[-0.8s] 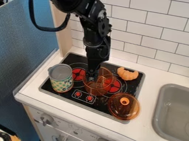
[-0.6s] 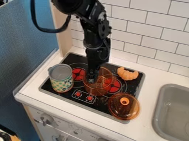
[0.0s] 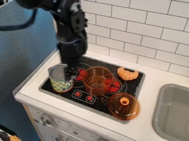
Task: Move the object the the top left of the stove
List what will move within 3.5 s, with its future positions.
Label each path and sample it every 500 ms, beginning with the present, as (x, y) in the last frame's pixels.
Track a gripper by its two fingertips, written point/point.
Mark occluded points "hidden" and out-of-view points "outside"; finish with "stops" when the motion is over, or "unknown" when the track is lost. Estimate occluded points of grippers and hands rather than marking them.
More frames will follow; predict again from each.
green patterned can: (61, 78) (61, 78) (61, 78) (61, 77) (68, 69) (76, 61) (81, 55) (81, 55)
black robot gripper: (69, 82)/(73, 76) (49, 90)/(54, 86) (53, 90)/(58, 86) (57, 90)/(61, 86) (65, 82)/(69, 79) (74, 72)/(78, 69) (78, 65)/(82, 62) (76, 66)/(81, 65)

